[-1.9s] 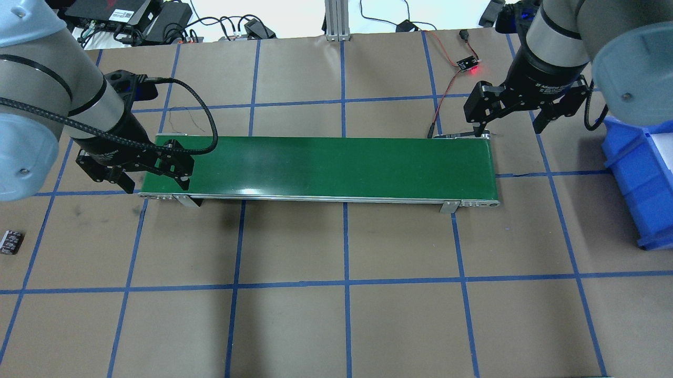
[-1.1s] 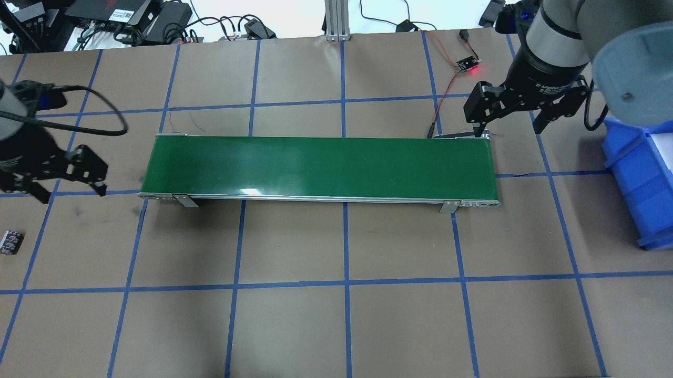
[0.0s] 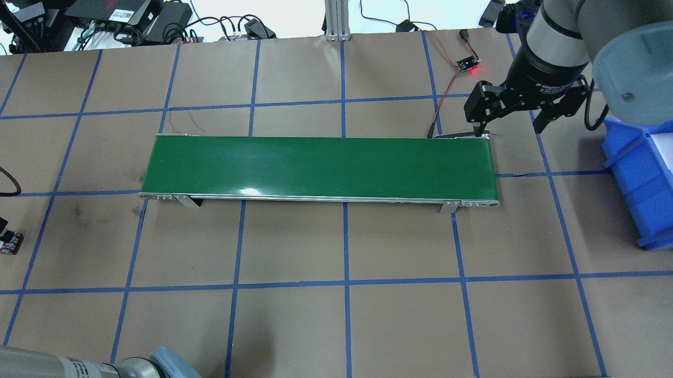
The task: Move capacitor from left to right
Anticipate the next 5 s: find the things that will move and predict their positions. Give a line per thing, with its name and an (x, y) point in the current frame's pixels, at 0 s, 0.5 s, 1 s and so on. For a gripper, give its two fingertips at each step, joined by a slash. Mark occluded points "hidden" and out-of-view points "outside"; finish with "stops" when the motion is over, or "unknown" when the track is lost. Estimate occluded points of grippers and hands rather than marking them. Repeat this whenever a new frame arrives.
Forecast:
small black capacitor: (10, 243) (10, 243) (10, 243) (10, 243) (10, 243) (10, 236) (31, 199) (117, 155) (151, 150) (157, 153) (166, 160)
robot's left gripper: outside/(15, 237) outside/(22, 245) (1, 241)/(30, 249) outside/(29, 251) (9, 247)/(26, 250) (7, 245)/(18, 247) (25, 202)/(38, 204) (120, 159)/(133, 159) (151, 156)/(164, 156) (157, 160)/(169, 159) (151, 162)/(175, 160)

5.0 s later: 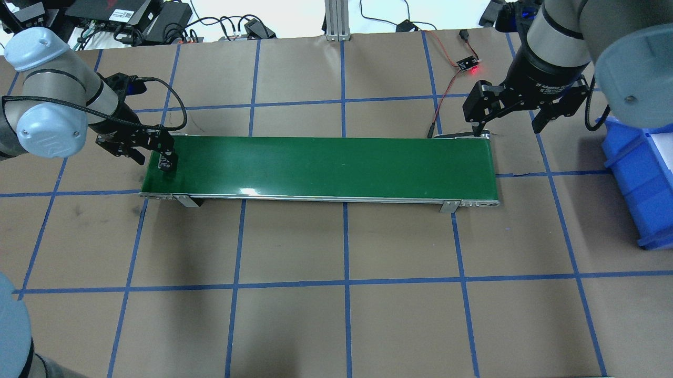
small black capacitor: (167, 161) (191, 159) (209, 159) (227, 159) (246, 160) (264, 161) (284, 161) (304, 161) (323, 161) (341, 161) (359, 161)
robot's left gripper: (150, 162)/(175, 160) (127, 164)/(168, 157) (98, 178)/(147, 169) (95, 180)/(147, 171) (72, 170)/(128, 162) (60, 171)/(118, 165) stops
robot's right gripper: (477, 132)/(532, 129) (478, 132)/(533, 130) (473, 129)/(526, 127) (454, 131)/(499, 129) (438, 138)/(478, 139) (430, 141)/(469, 143) (423, 141)/(462, 143) (410, 145)/(449, 148) stops

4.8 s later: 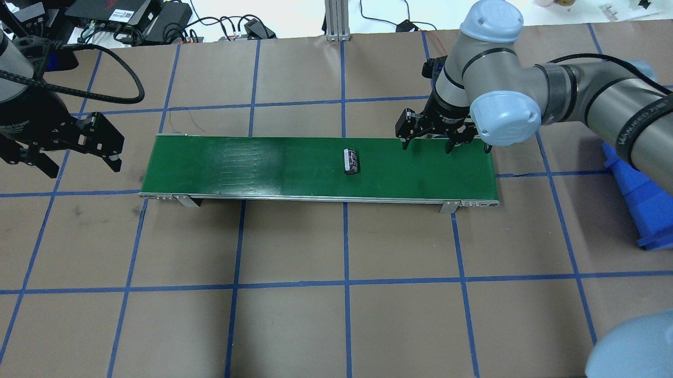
small black capacitor: (351, 161) (370, 161) (387, 161) (404, 162) (423, 163) (434, 164) (528, 131) (649, 112) (671, 140) (667, 153) (667, 153)
robot's left gripper: (63, 174)/(120, 168) (63, 174)/(120, 168) (63, 174)/(121, 168) (66, 173)/(123, 166) (78, 171)/(134, 159) (99, 170)/(155, 162) (112, 171)/(168, 165) stops
robot's right gripper: (407, 146)/(447, 149) (401, 150)/(440, 153) (399, 152)/(438, 155) (401, 155)/(440, 158) (410, 159)/(446, 160) (428, 164)/(442, 164) (508, 129)/(523, 126) (641, 112)/(656, 106) outside outside (672, 107)/outside

